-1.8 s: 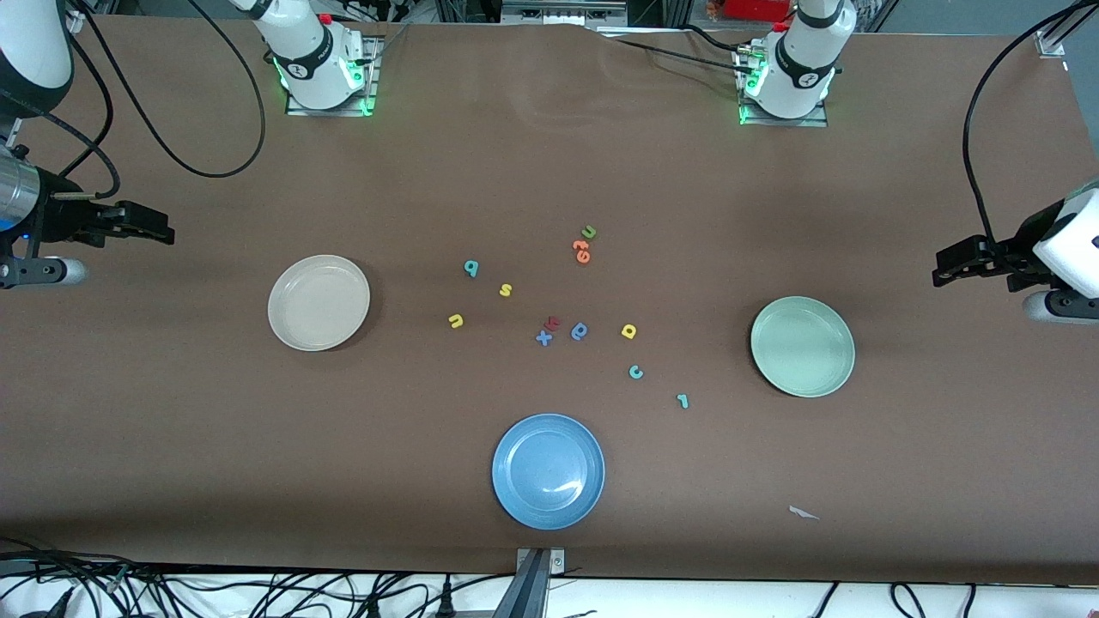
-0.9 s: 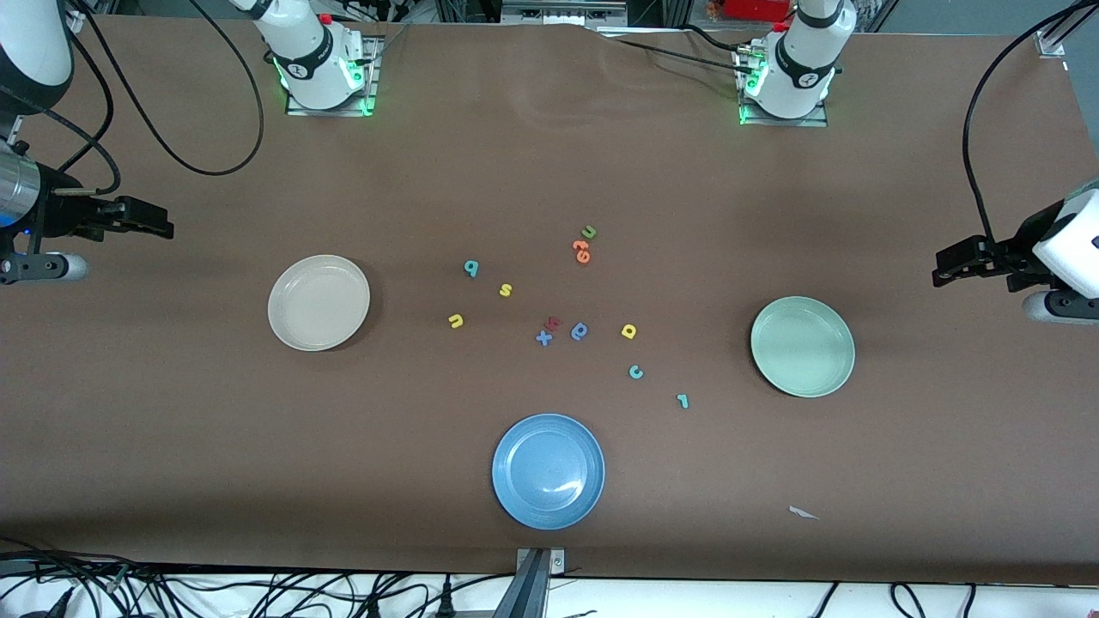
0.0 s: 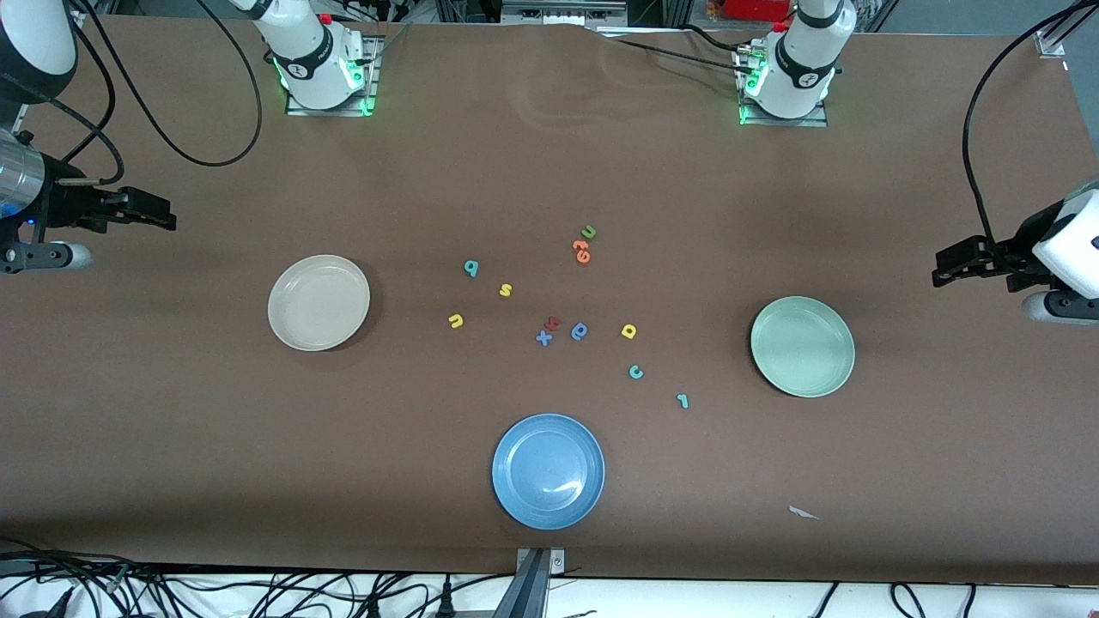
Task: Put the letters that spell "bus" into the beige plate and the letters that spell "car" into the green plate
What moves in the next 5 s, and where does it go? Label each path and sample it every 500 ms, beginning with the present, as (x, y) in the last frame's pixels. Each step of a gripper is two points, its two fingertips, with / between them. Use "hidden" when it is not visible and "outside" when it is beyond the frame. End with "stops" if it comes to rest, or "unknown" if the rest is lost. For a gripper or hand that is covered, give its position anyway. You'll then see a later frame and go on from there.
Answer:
robot's left gripper: (935, 280)/(1005, 284) (935, 280)/(1005, 284) (935, 280)/(1005, 284) (935, 280)/(1005, 284) (935, 280)/(1005, 284) (935, 280)/(1005, 284) (935, 280)/(1005, 284) (935, 280)/(1004, 284) (905, 311)/(970, 315) (809, 369)/(859, 373) (701, 382)/(749, 382)
robot's right gripper: (110, 227)/(172, 224) (111, 229)/(173, 227) (109, 229)/(172, 227) (110, 231)/(172, 228) (111, 231)/(173, 228) (111, 231)/(174, 228) (112, 231)/(174, 228) (113, 231)/(175, 228) (123, 235)/(186, 231) (132, 249)/(194, 244) (200, 271)/(258, 271)

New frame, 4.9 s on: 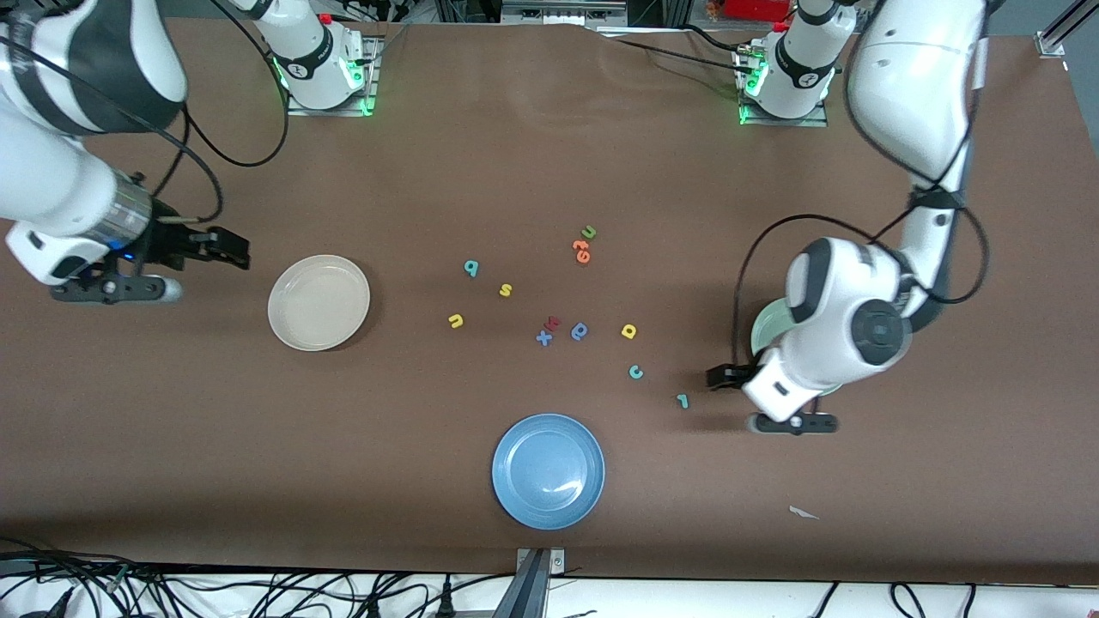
teal letter r: (682, 400) hidden hidden hidden hidden hidden hidden hidden hidden (790, 347) (790, 347)
robot's left gripper: (717, 381)/(765, 381) (685, 393)/(729, 386) (673, 401)/(715, 391) (672, 398)/(695, 392) (684, 397)/(689, 396) (718, 388)/(723, 387) (790, 368)/(796, 369) (818, 356)/(824, 357) (790, 346)/(816, 351) (680, 349)/(727, 347) (634, 368)/(676, 352)
robot's right gripper: (184, 264)/(243, 263) (294, 313)/(345, 318) (369, 323)/(418, 330) (415, 326)/(461, 333) (432, 327)/(476, 331) (437, 317)/(479, 319) (438, 317)/(477, 318) (445, 320)/(470, 320) (450, 322)/(464, 322) (434, 326)/(448, 327) (366, 326)/(382, 325)

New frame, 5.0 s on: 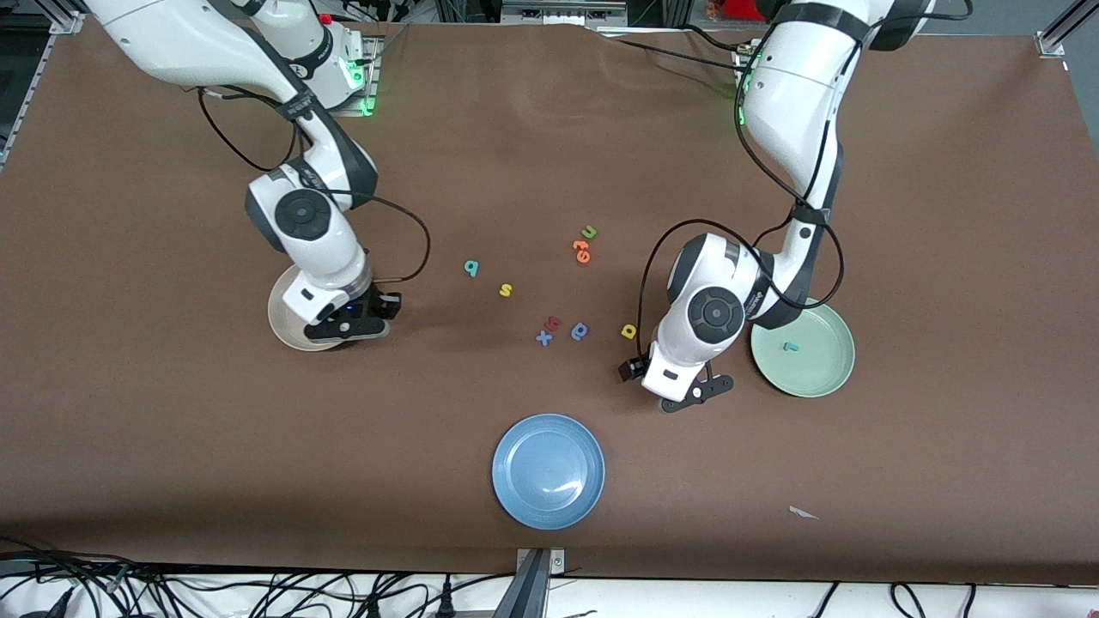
robot's left gripper: (634, 368)/(676, 352) (628, 377)/(662, 354) (630, 372)/(651, 357) (632, 372)/(647, 360) (635, 370)/(644, 363) (682, 366)/(693, 362) (775, 362)/(787, 365) (813, 348)/(825, 352) (792, 335)/(824, 342) (683, 336)/(729, 330) (633, 348)/(674, 330)
robot's right gripper: (366, 326)/(382, 325) (323, 320)/(343, 318) (323, 315)/(369, 308) (380, 299)/(426, 293) (430, 284)/(475, 285) (461, 282)/(505, 286) (475, 286)/(517, 291) (479, 286)/(520, 292) (481, 290)/(515, 295) (492, 294)/(508, 296) (494, 295)/(504, 296)

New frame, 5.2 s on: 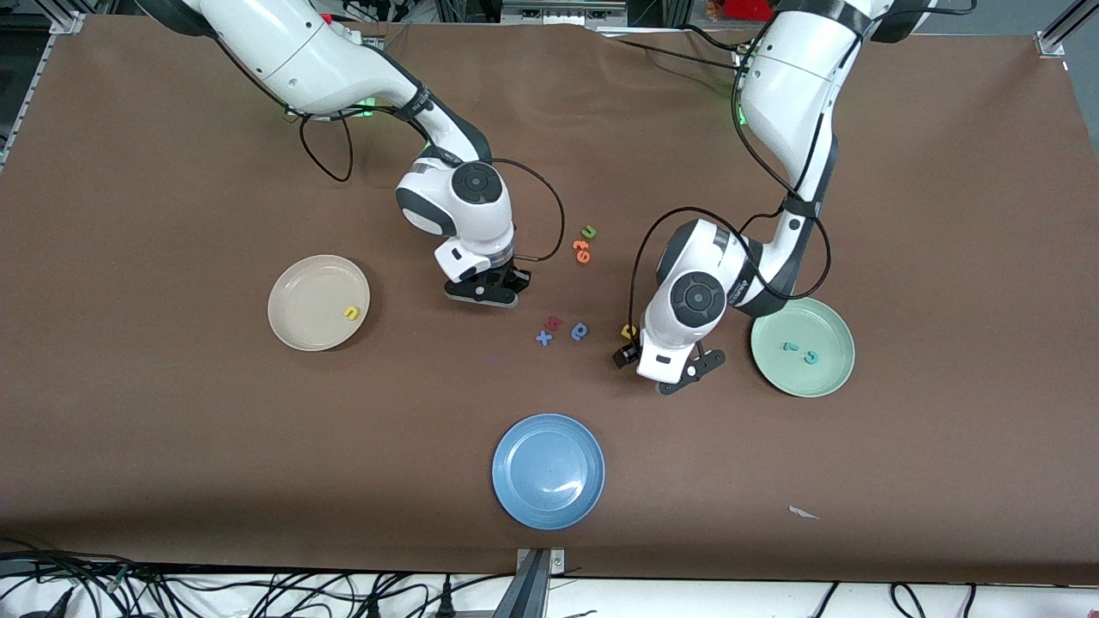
yellow letter a: (629, 331) hidden hidden hidden hidden hidden hidden hidden hidden (793, 360) (794, 359)
robot's left gripper: (628, 353)/(666, 331) (608, 352)/(641, 328) (607, 345)/(639, 321) (614, 337)/(639, 317) (619, 333)/(637, 319) (623, 333)/(637, 322) (624, 332)/(636, 323) (632, 336)/(644, 328) (711, 357)/(726, 353) (792, 350)/(809, 353) (804, 364)/(854, 369)
robot's right gripper: (494, 295)/(504, 297) (457, 312)/(468, 313) (381, 312)/(394, 312) (324, 311)/(336, 310) (306, 308)/(334, 305) (324, 300)/(357, 299) (400, 280)/(434, 285) (439, 271)/(476, 277) (450, 269)/(485, 275) stops

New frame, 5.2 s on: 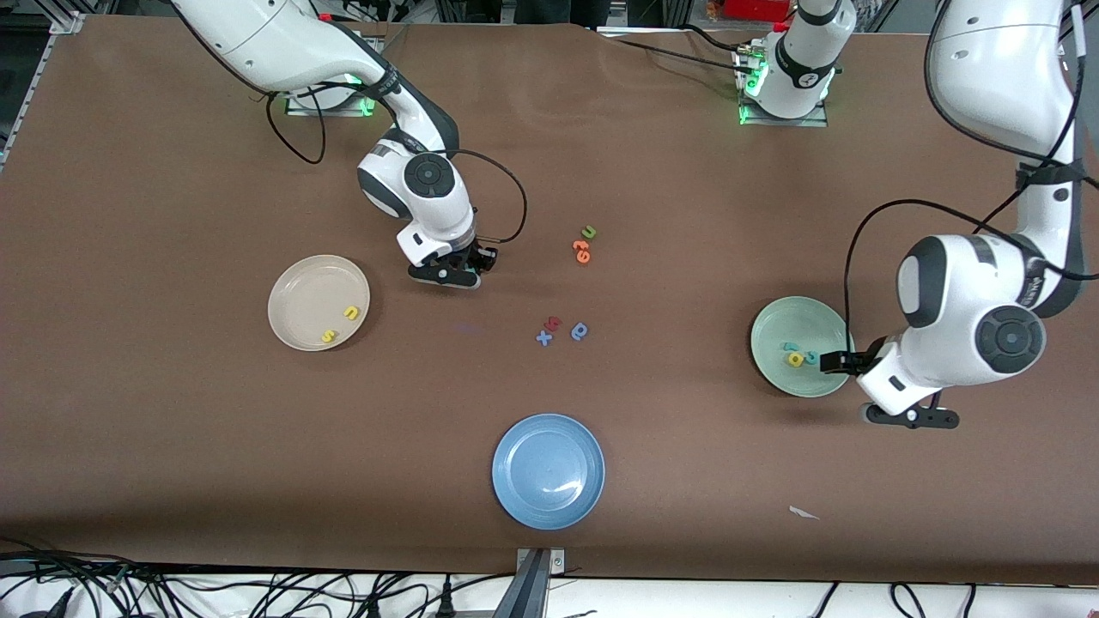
teal letter b: (470, 268) hidden hidden hidden hidden hidden (335, 297) stops
robot's left gripper: (831, 362)/(883, 365) (857, 349)/(913, 351) (901, 330)/(964, 332) (938, 309)/(1005, 311) (948, 288)/(1020, 292) (947, 270)/(1020, 276) (939, 253)/(1010, 260) (936, 242)/(1007, 250) stops
robot's right gripper: (457, 268)/(479, 272) (462, 270)/(474, 272) (443, 276)/(455, 277) (365, 292)/(379, 292) (316, 296)/(333, 295) (301, 293)/(345, 290) (269, 286)/(320, 284) (172, 262)/(228, 254) (113, 242)/(173, 233) (126, 231)/(187, 221) (121, 231)/(186, 220)

